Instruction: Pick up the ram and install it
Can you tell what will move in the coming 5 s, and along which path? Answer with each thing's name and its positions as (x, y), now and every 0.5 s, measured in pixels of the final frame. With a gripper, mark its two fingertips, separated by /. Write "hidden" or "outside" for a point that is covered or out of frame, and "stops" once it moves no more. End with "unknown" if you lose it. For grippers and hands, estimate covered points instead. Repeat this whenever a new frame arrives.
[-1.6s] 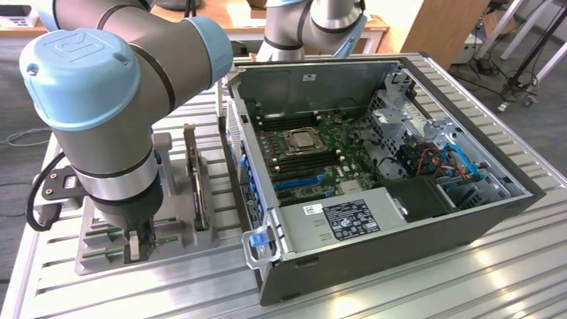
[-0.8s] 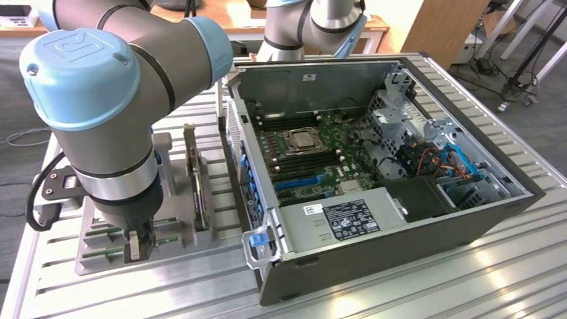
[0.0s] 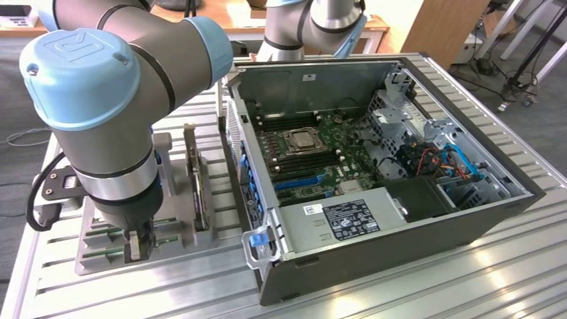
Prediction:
green RAM stick: (130, 248) (130, 248) (130, 248) (129, 247) (128, 245) (128, 243) (127, 240) (125, 238) (124, 236) (122, 233) (120, 231)
gripper: (148, 246)/(148, 247) (148, 246)/(148, 247) (147, 245)/(147, 246) (147, 243)/(147, 244) (146, 241)/(146, 242) (145, 239)/(145, 240) (144, 237)/(144, 238) (142, 234)/(142, 235) (141, 231)/(141, 232) (140, 228)/(139, 229) (138, 225)/(138, 226)

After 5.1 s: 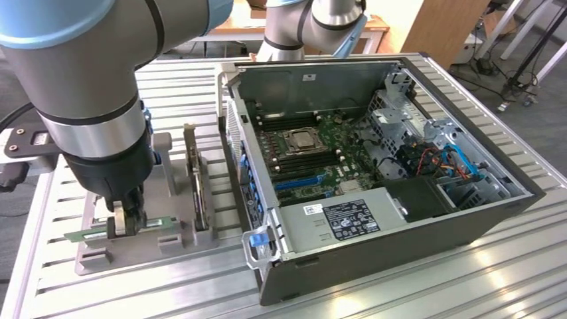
green RAM stick: (120, 230) (118, 227) (116, 224) (114, 222) (112, 219) (111, 216) (109, 213) (107, 210) (105, 208) (104, 205) (102, 202)
gripper: (138, 224)/(138, 225) (137, 222)/(137, 223) (135, 219)/(135, 220) (134, 216)/(134, 217) (133, 213)/(132, 214) (131, 210)/(131, 211) (130, 207)/(130, 208) (128, 203)/(128, 204) (127, 200)/(127, 202) (125, 198)/(125, 199) (124, 194)/(124, 195)

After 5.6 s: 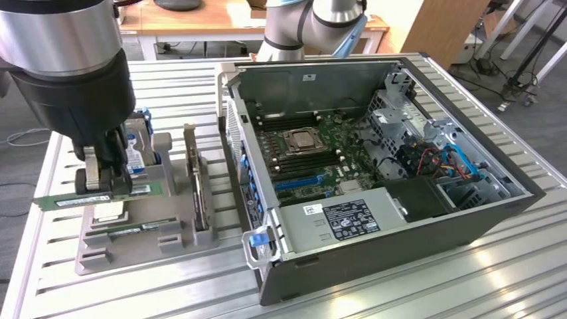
green RAM stick: (99, 197) (96, 192) (95, 190) (97, 190) (98, 188) (100, 187) (102, 185) (100, 182) (96, 177) (95, 174) (93, 172)
gripper: (121, 189)/(121, 190) (119, 184)/(119, 185) (119, 183)/(119, 184) (120, 182)/(120, 184) (126, 181)/(126, 183) (127, 181)/(127, 183) (126, 178)/(126, 179) (124, 173)/(124, 174) (122, 169)/(122, 170) (120, 165)/(120, 167) (120, 164)/(120, 165)

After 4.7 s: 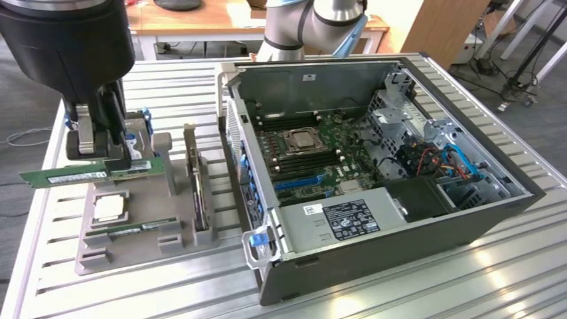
green RAM stick: (94, 173) (93, 171) (92, 170) (90, 168) (89, 165) (89, 165) (95, 164) (104, 163) (120, 161) (137, 159) (153, 157)
gripper: (120, 164)/(120, 166) (120, 164)/(120, 165) (119, 163)/(119, 164) (118, 159)/(117, 160) (116, 156)/(116, 157) (116, 156)/(116, 157) (120, 155)/(120, 157) (130, 154)/(130, 156) (145, 152)/(145, 154) (161, 150)/(161, 152) (177, 148)/(177, 150)

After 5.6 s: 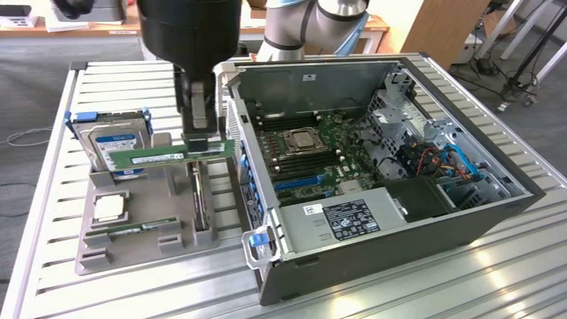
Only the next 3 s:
green RAM stick: (173, 155) (189, 153) (206, 150) (222, 148) (241, 145) (259, 143) (276, 141)
gripper: (197, 146)/(197, 147) (214, 144)/(214, 145) (229, 142)/(229, 143) (246, 140)/(246, 141) (263, 137)/(264, 139) (280, 135)/(281, 136) (297, 133)/(298, 134)

